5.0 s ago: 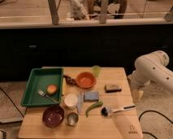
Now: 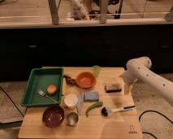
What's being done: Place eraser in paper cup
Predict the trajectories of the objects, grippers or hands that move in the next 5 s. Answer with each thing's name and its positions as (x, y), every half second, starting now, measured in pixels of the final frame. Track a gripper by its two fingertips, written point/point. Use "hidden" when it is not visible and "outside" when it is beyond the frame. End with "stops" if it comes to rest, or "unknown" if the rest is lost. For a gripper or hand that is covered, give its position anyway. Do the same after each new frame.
robot's right gripper: (126, 94)/(120, 78) (124, 94)/(118, 79) (124, 94)/(117, 79) (123, 94)/(116, 79) (123, 94)/(116, 80) (123, 94)/(116, 80) (123, 95)/(116, 80) (123, 95)/(116, 81) stops

